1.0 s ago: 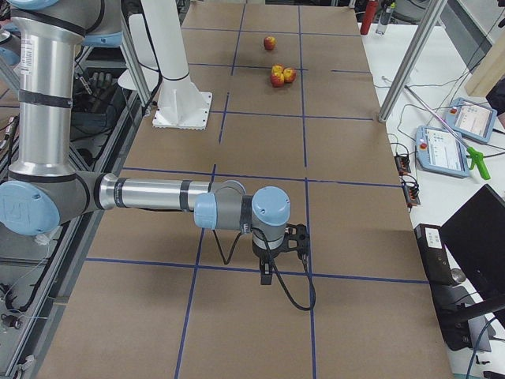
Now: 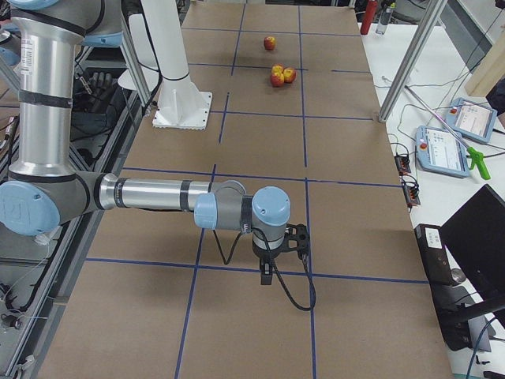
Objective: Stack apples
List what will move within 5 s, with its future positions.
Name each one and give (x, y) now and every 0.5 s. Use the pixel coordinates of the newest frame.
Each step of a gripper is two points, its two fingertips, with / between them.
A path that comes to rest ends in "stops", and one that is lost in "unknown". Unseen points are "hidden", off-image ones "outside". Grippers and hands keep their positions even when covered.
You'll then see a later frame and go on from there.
red-yellow apple: (269, 43) (269, 43) (269, 43) (269, 43) (269, 43) (270, 43) (273, 43) (278, 48) (280, 57) (280, 60) (281, 63)
right gripper: outside (283, 16)/(283, 11) (278, 27)/(278, 20) (272, 37)/(272, 30) (269, 44)/(270, 37) (268, 47)/(270, 40) (271, 49)/(273, 42) (277, 54)/(278, 47) (280, 63)/(280, 55) (281, 66)/(281, 59) (281, 70)/(281, 62)

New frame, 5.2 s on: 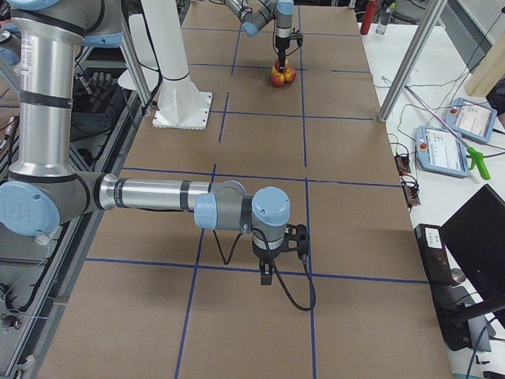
right gripper: (282, 71)/(282, 63) (286, 60)/(285, 52) (290, 48)/(289, 41) (294, 38)/(292, 31) outside outside outside outside outside outside outside

